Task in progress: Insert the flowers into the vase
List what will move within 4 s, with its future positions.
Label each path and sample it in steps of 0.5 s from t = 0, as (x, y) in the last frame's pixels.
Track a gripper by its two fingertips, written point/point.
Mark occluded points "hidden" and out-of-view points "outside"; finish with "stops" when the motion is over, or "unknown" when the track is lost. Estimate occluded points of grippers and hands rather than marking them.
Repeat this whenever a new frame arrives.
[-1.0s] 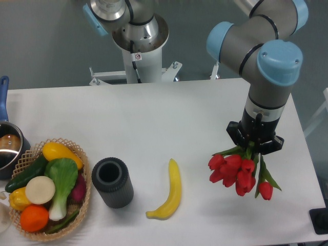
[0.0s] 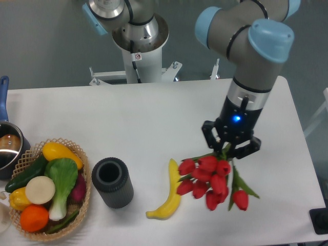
red tulip bouquet: (214, 179) (160, 182) (129, 159) (122, 158) (116, 156) (111, 156) (111, 165) (107, 176) (108, 177)
gripper: (218, 166)/(216, 165) (165, 176)/(164, 175) (133, 158)/(132, 156) (124, 149)/(122, 146) (116, 153)/(114, 149) (112, 161)/(110, 156) (115, 170)/(111, 163) (120, 184)/(104, 156) (122, 178)/(102, 149)

